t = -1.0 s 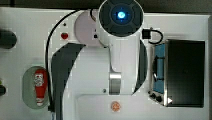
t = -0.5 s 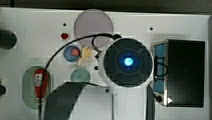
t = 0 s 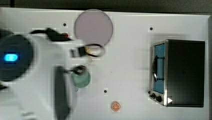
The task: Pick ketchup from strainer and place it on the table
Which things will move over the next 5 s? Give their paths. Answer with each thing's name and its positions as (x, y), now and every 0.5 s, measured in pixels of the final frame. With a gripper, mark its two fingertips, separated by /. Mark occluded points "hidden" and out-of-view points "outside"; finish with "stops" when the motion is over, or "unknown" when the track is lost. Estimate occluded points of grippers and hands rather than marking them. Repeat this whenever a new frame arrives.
red ketchup bottle: hidden (41, 86) (41, 86) hidden (41, 86) (41, 86) (36, 87) (26, 79) (54, 68) hidden hidden
gripper: (80, 68)/(60, 57) (33, 83)/(12, 81) (32, 78)/(14, 79) (46, 75)/(31, 75) (46, 78)/(32, 78) (42, 78)/(32, 78) (40, 83)/(29, 81) (27, 72)/(14, 69) (58, 59)/(45, 56) (109, 50)/(99, 45) (131, 59)/(122, 53)

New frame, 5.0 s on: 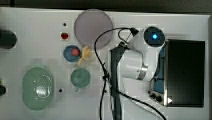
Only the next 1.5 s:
gripper: (131, 58)/(122, 52) (117, 69)/(108, 64) (114, 70)/(101, 64) (125, 57)/(110, 48)

